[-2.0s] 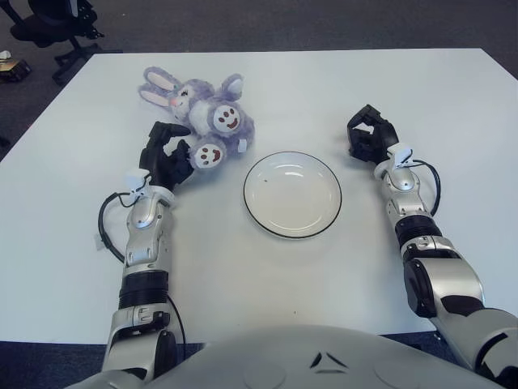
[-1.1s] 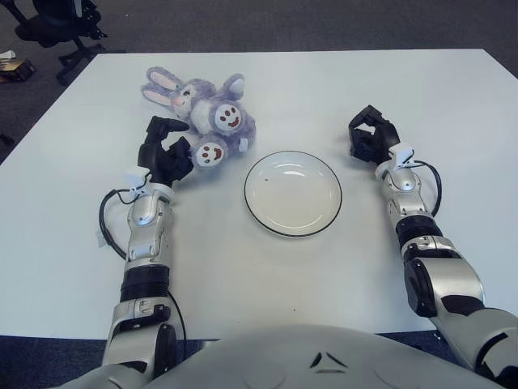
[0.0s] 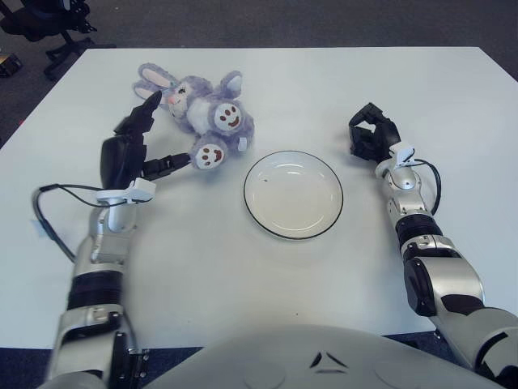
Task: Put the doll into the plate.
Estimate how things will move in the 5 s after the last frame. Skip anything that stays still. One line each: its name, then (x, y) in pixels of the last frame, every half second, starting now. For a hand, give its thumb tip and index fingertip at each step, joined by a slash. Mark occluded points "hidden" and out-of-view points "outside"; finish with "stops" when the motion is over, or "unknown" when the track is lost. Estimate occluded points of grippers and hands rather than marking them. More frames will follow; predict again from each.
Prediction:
left robot hand: (191, 157)/(160, 92) (181, 145)/(155, 61) (159, 129)/(153, 44) (155, 112)/(159, 31) (158, 112)/(165, 39) (168, 114)/(178, 48) (182, 119)/(195, 57) (197, 123)/(212, 66) (210, 126)/(225, 70) (213, 125)/(231, 74) (211, 126)/(232, 79)

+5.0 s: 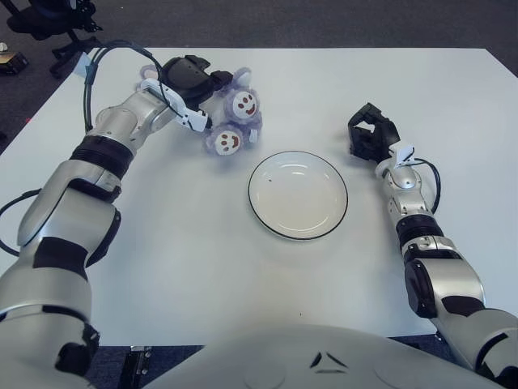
left robot hand: (211, 126)/(232, 79) (205, 133)/(231, 85) (198, 137)/(225, 91) (201, 138)/(225, 92) (206, 139)/(227, 92) (216, 133)/(227, 86) (217, 134)/(225, 91) (216, 136)/(223, 94) stops

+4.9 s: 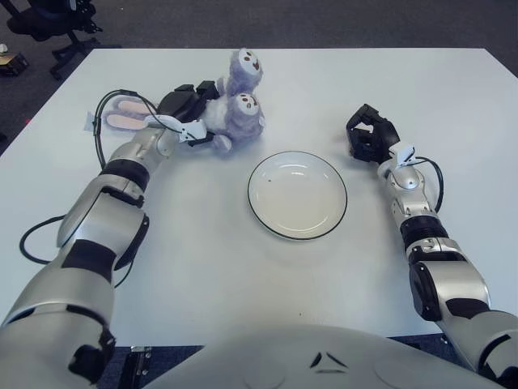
purple plush rabbit doll: (205, 109) (220, 113) (242, 117) (261, 122) (274, 130) (285, 137) (288, 143) (297, 148) (306, 156) (314, 164) (314, 169)
left robot hand: (214, 138)/(218, 91) (220, 140)/(232, 98) (231, 141)/(254, 96) (240, 143)/(272, 95) (248, 147)/(283, 99) (254, 152)/(295, 101) (256, 154)/(301, 103) (262, 159)/(307, 111) (270, 171)/(313, 129) (279, 179)/(322, 142) (283, 173)/(331, 133)

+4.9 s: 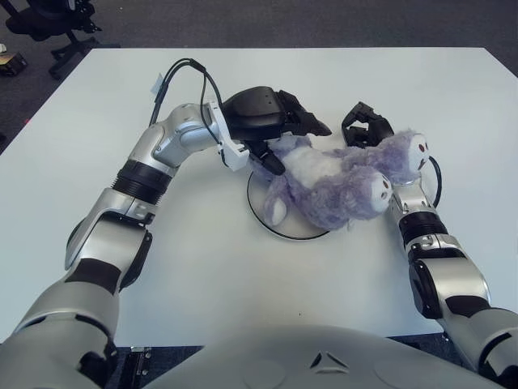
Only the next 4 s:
left robot hand: (283, 173)/(331, 134) (280, 173)/(329, 131) (279, 176)/(331, 133) (261, 144)/(304, 108) (238, 103)/(271, 77) (215, 62)/(238, 45) (181, 54)/(219, 58) (162, 101)/(183, 92) (160, 113)/(174, 103)

